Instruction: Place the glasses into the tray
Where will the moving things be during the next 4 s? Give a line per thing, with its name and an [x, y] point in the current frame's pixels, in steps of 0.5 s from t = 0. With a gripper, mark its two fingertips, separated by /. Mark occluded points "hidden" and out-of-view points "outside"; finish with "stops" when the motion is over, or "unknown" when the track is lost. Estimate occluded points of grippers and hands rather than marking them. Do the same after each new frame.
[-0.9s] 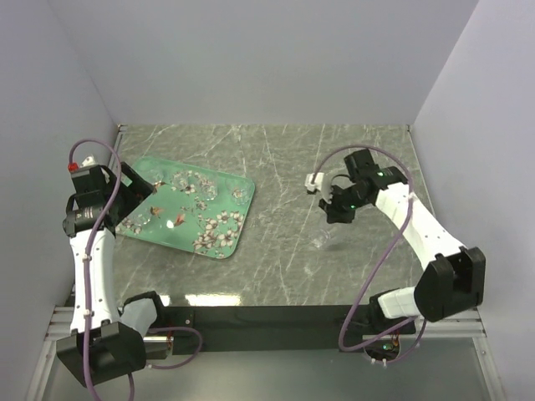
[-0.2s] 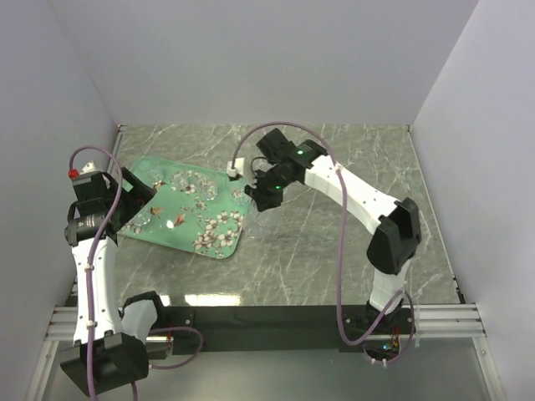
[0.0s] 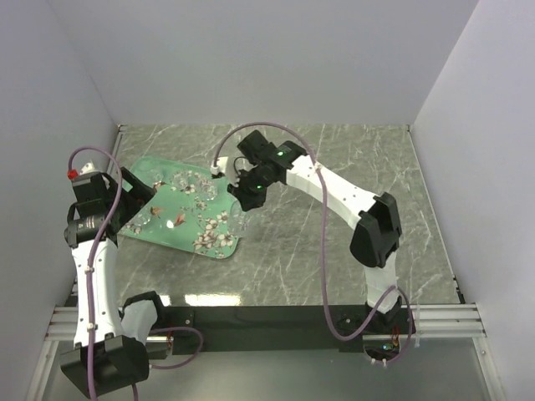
clear drinking glass: [242, 220] [229, 220] [220, 222] stops
robot's left gripper: [131, 211]/[153, 190] [132, 214]/[154, 192] [133, 214]/[154, 192] [133, 212]/[154, 191] [133, 199]/[156, 180] [133, 186]/[156, 168] [131, 177]/[156, 161] stops
robot's right gripper: [243, 210]/[243, 209] [227, 212]/[227, 212] [223, 215]/[224, 214] [219, 214]/[226, 197] [269, 161]/[281, 138] [355, 161]/[382, 155] [381, 163]/[412, 166] [383, 163]/[414, 166] [386, 163]/[417, 167]

